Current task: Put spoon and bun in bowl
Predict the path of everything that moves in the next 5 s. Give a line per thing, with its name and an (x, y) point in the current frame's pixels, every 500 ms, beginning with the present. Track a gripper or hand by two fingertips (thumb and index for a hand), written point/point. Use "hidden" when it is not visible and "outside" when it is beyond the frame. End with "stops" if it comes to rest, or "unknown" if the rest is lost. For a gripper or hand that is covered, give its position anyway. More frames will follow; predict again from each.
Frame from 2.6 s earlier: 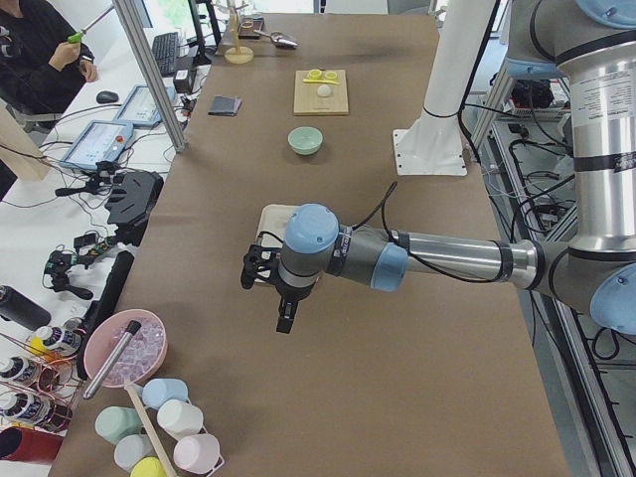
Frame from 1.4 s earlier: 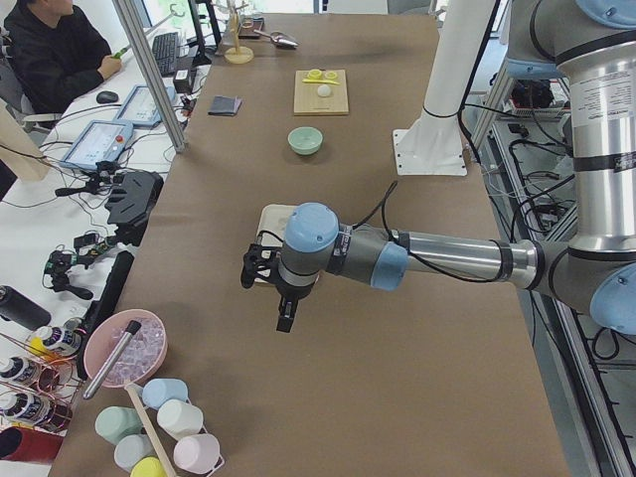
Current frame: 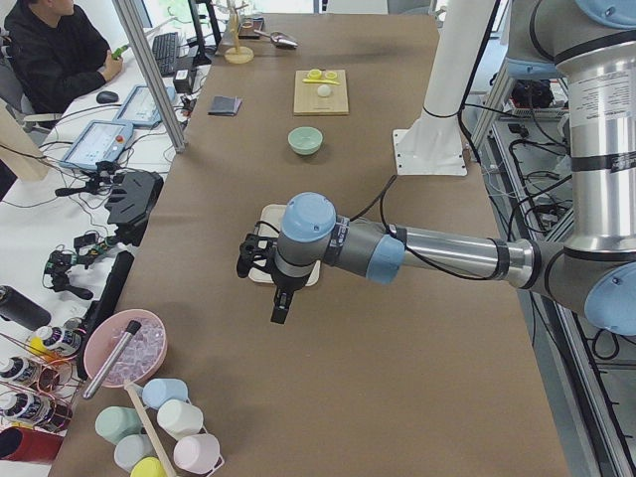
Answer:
green-handled reacher tool: (143, 36) (136, 36) (131, 37) (129, 37) (127, 38) (130, 36) stops
left gripper: (274, 321)/(281, 323) (264, 275)/(270, 278) (259, 238)/(266, 241) (270, 224)/(277, 225) (280, 210)/(288, 209) (289, 216)/(296, 214) (298, 222)/(304, 220) (300, 223)/(307, 220) (301, 224)/(307, 220) (303, 224)/(308, 221) (301, 214)/(307, 211)
right gripper: outside outside outside outside outside outside (300, 31)/(302, 29) (298, 36)/(300, 34) (299, 39)/(300, 37) (299, 42)/(301, 40) (299, 47)/(301, 45)

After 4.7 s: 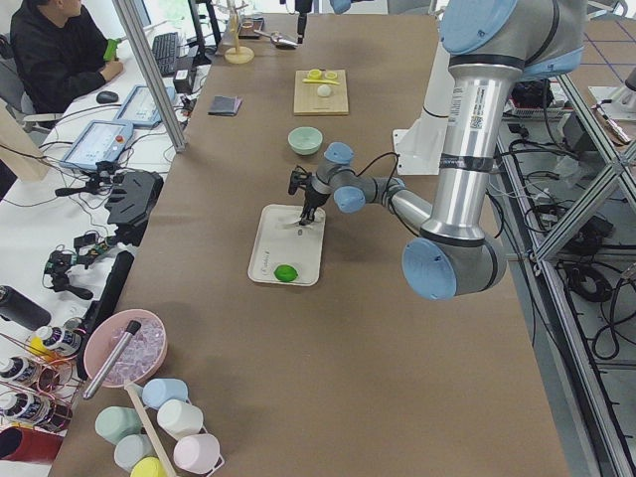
white spoon: (301, 223) (296, 202) (291, 177) (286, 146) (286, 142) (285, 141) (289, 140) (302, 137) (312, 135) (313, 139) (313, 143)
green-handled reacher tool: (133, 36) (133, 36) (133, 36) (133, 36) (134, 36) (135, 36) (135, 36) (135, 36) (136, 37) (141, 42) (145, 47)
left gripper: (303, 225)/(308, 222) (300, 205)/(306, 202) (297, 182)/(302, 179) (292, 151)/(297, 148) (291, 147)/(296, 144) (291, 144)/(296, 141) (295, 144)/(300, 141) (307, 141)/(312, 138) (314, 139)/(318, 136) (305, 142)/(310, 138) (296, 145)/(301, 141)
right gripper: (299, 44)/(301, 42) (300, 49)/(302, 47) (304, 59)/(306, 56) (316, 78)/(318, 75) (320, 86)/(322, 82) (322, 92)/(324, 87) (320, 92)/(322, 87) (309, 86)/(311, 83) (301, 84)/(303, 81) (299, 88)/(302, 85) (298, 92)/(301, 89)

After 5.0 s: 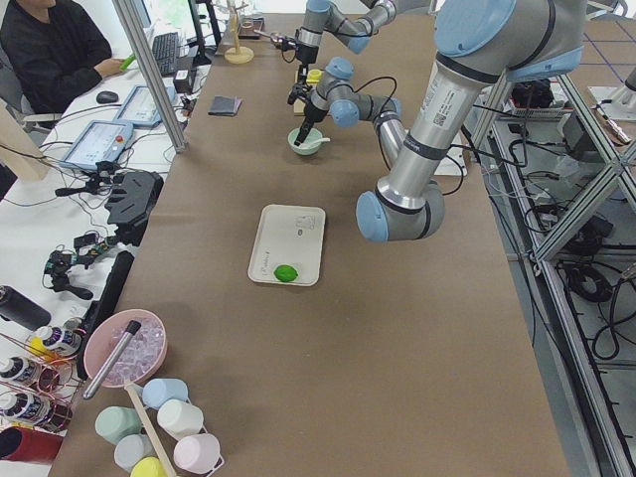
green-handled reacher tool: (145, 47) (139, 54) (132, 62) stops
left gripper: (296, 145)/(301, 141) (273, 163)/(277, 162) (250, 181)/(253, 183) (241, 193)/(244, 195) (231, 205)/(235, 207) (224, 223)/(228, 225) (232, 273)/(238, 275) (241, 323)/(248, 324) (245, 345)/(253, 345) stops
right gripper: (298, 92)/(301, 89) (300, 107)/(303, 104) (302, 122)/(305, 118) (297, 99)/(300, 95) (292, 76)/(295, 72) (288, 57)/(291, 53) outside outside outside outside outside
human hand on the left: (118, 61)/(125, 63) (111, 67)/(119, 69) (104, 74)/(112, 76) (105, 79)/(113, 82) (106, 85)/(114, 89) (106, 90)/(115, 94) stops
human hand on the right: outside outside outside outside outside (80, 82)/(84, 86) (113, 61)/(120, 62) (145, 40)/(156, 37) (159, 31)/(171, 27) stops

